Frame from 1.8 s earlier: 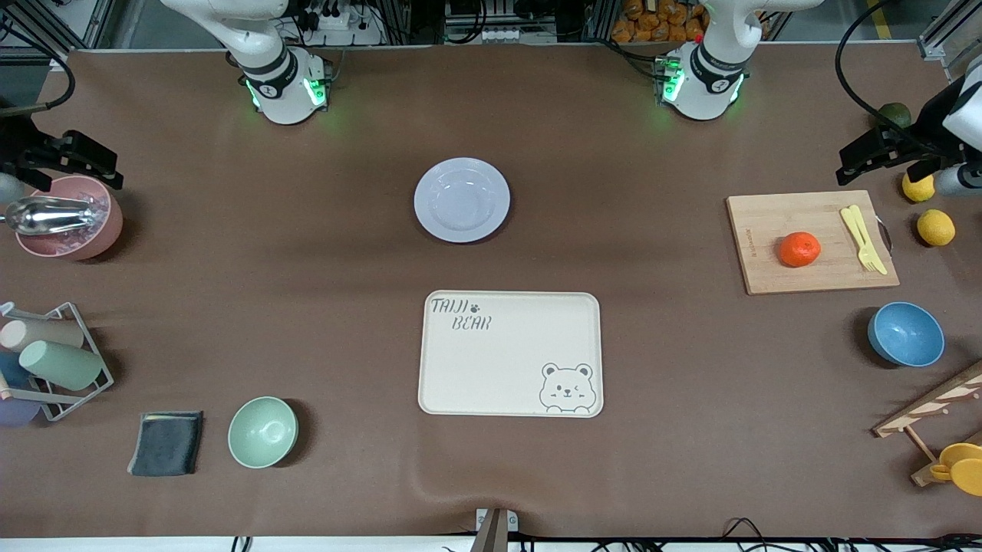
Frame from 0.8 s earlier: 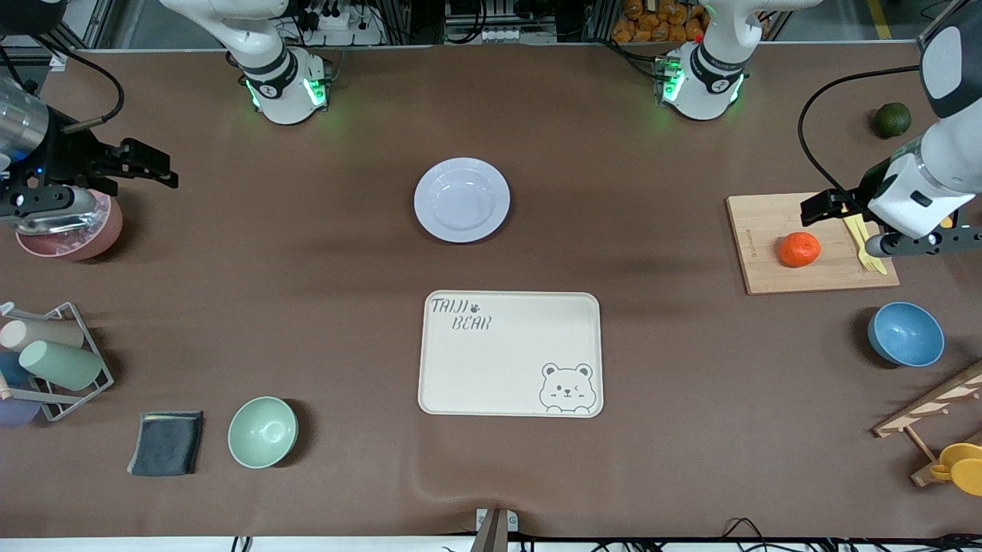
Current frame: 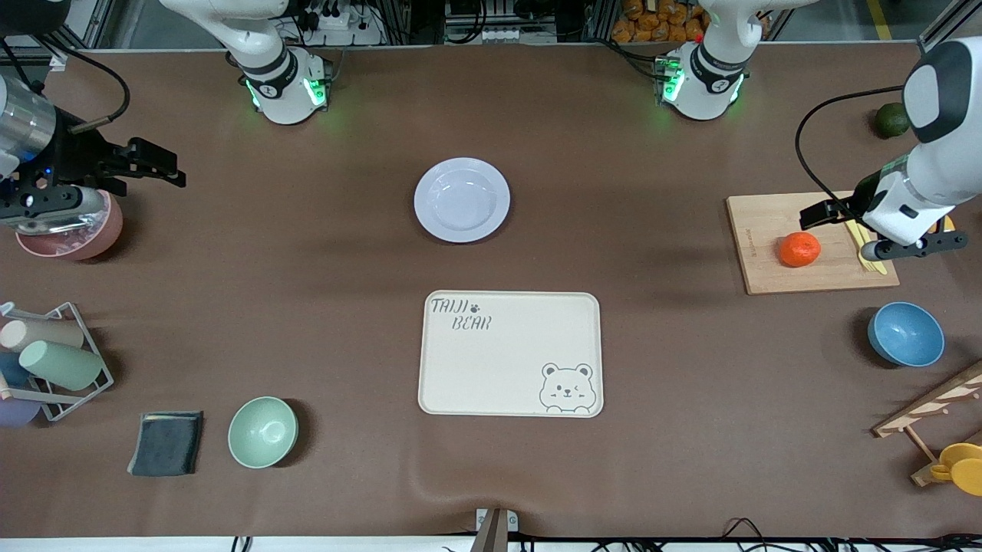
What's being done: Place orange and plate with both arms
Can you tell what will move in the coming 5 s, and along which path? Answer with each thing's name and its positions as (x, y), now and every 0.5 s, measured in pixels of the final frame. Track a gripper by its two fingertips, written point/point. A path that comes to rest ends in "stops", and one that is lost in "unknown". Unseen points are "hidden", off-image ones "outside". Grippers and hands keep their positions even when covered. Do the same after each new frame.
orange: (798, 248) (798, 248) (798, 249) (796, 251) (798, 252) (799, 254) (800, 256) (781, 262) (728, 273) (657, 265) (547, 218)
robot's left gripper: (804, 225)/(853, 218) (800, 230)/(845, 221) (785, 243)/(825, 234) (776, 253)/(815, 244) (780, 252)/(820, 245) (783, 251)/(823, 244) (785, 253)/(820, 247) (779, 266)/(811, 265) (742, 287)/(775, 288) (629, 263)/(665, 262) (504, 201)/(534, 195)
robot's right gripper: (128, 190)/(183, 181) (154, 193)/(209, 180) (168, 191)/(223, 177) (208, 186)/(261, 165) (226, 207)/(278, 186) (294, 246)/(337, 228) (330, 242)/(369, 223) (341, 257)/(379, 241) (366, 268)/(404, 252) stops

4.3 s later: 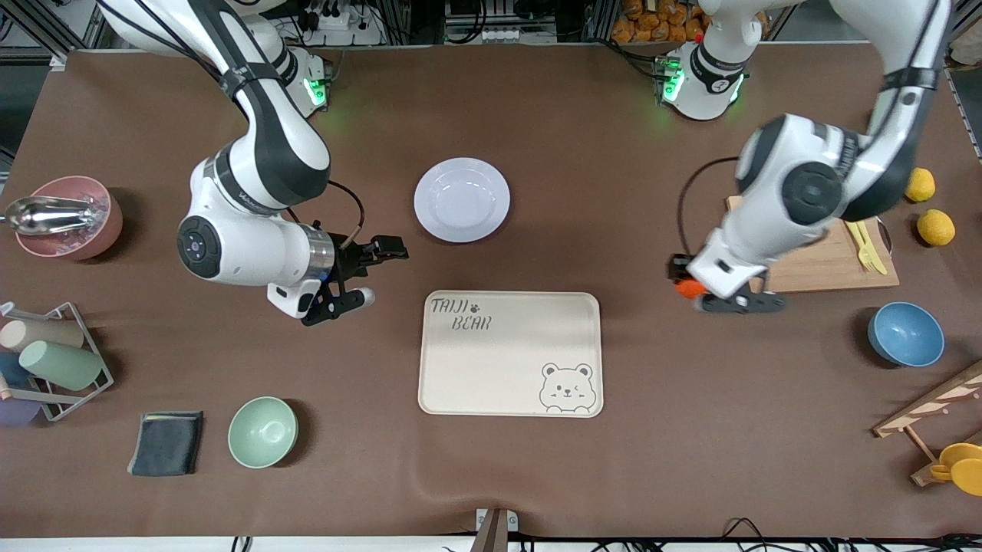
orange: (694, 281) (583, 234) (473, 187) hidden hidden hidden hidden (462, 199) (462, 199) (465, 188) (467, 201)
robot's left gripper: (677, 279)/(713, 279) (539, 220)/(571, 215) (458, 181)/(487, 175) (446, 198)/(473, 191) (443, 207)/(479, 195) (496, 225)/(539, 204) (615, 262)/(663, 238) (705, 242)/(762, 222) (786, 232)/(845, 217) (851, 182)/(918, 175) (823, 189)/(887, 183)
robot's right gripper: (367, 270)/(405, 254) (371, 269)/(409, 252) (372, 268)/(410, 252) (367, 270)/(405, 256) (353, 252)/(388, 237) (369, 235)/(397, 219) (389, 220)/(413, 207) (412, 203)/(435, 191) (425, 196)/(445, 186) (436, 195)/(438, 194) (435, 212)/(437, 211)

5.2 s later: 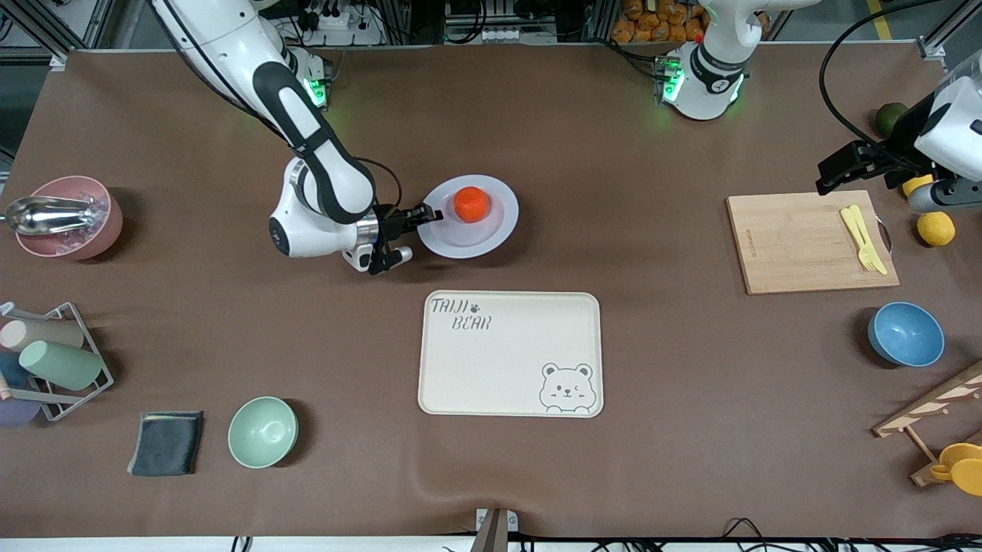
orange: (471, 202) (498, 226) (516, 262) (533, 299) (542, 325) (534, 330) (526, 336) (520, 339) stops
white round plate: (468, 216) (492, 240) (509, 276) (526, 313) (536, 340) (533, 348) (530, 356) stops
robot's right gripper: (439, 216)/(441, 215) (461, 230)/(464, 230) (477, 266)/(480, 266) (502, 297)/(504, 297) (505, 324)/(508, 325) (475, 338)/(497, 343) (430, 335)/(463, 336) (331, 297)/(371, 292) (163, 266)/(212, 256) (82, 234)/(140, 224) (42, 195)/(103, 196)

